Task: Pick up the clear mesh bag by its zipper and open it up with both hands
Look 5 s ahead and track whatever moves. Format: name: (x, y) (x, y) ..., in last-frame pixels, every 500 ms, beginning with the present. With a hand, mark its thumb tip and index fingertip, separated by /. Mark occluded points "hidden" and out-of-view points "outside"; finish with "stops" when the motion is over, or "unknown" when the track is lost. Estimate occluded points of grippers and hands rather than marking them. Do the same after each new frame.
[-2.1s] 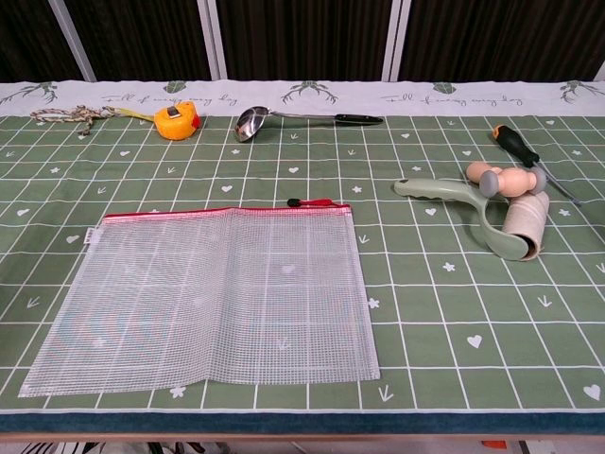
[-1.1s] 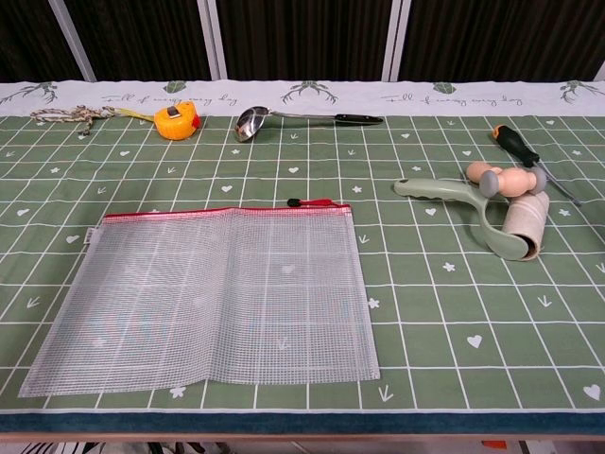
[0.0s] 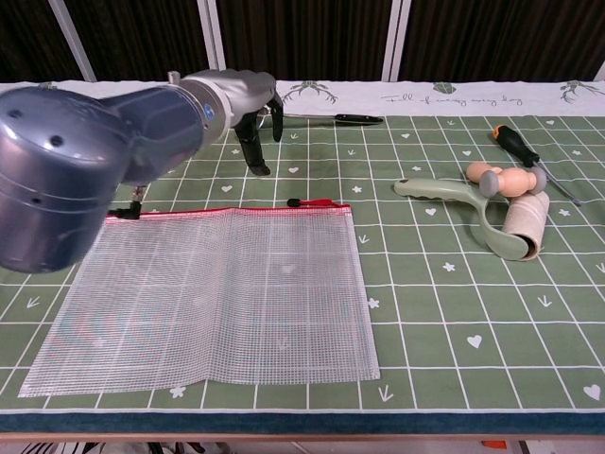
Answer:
clear mesh bag with red zipper: (216, 296) (216, 296) (216, 296) (216, 296) (214, 297) (214, 296) (215, 292) (244, 259) (286, 222) (300, 207) (308, 198)
left robot hand: (263, 172)/(277, 139) (284, 198)/(294, 174) (294, 208)/(302, 191) (296, 210)/(305, 196) (297, 211)/(305, 199) (304, 192)/(313, 180) (317, 158)/(326, 147) (336, 94)/(345, 81) (355, 34)/(366, 21) (359, 10)/(371, 0) outside
right robot hand: outside outside outside outside outside outside outside outside outside (586, 88)/(603, 112) (430, 66)/(473, 92)

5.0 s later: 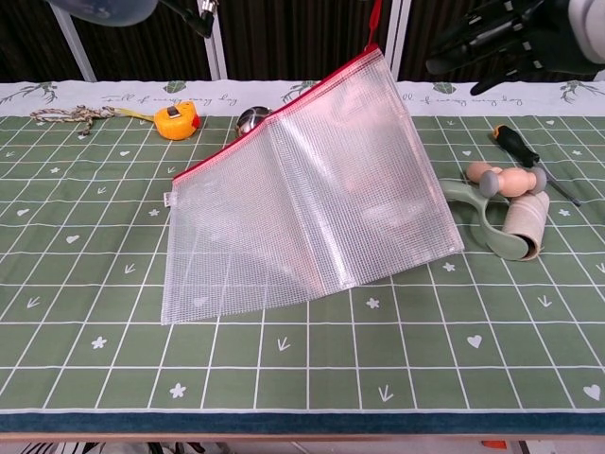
clear mesh bag with red zipper: (308, 198) (317, 191) (320, 188) (320, 186) (320, 184) (321, 180) (327, 167) (344, 155) (366, 144) (375, 127) (360, 99)
left robot hand: outside outside outside outside outside outside outside outside (301, 4)/(312, 0) (289, 8)/(300, 0) outside
right robot hand: (430, 66)/(473, 92) (396, 58)/(441, 90) (377, 55)/(421, 92) (375, 48)/(417, 89) (374, 37)/(406, 82) (374, 29)/(392, 55) (375, 13)/(387, 33) (382, 2)/(394, 14) (396, 0)/(406, 2) (405, 0)/(415, 0) outside

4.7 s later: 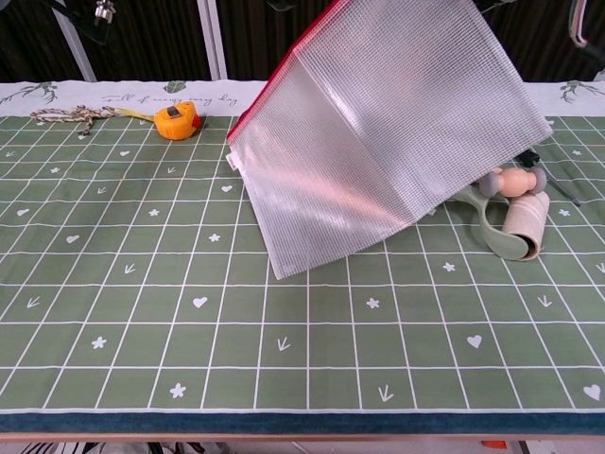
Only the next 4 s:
clear mesh bag with red zipper: (376, 115) (349, 89) (336, 71) (336, 54) (337, 50) (340, 64) (343, 95) stops

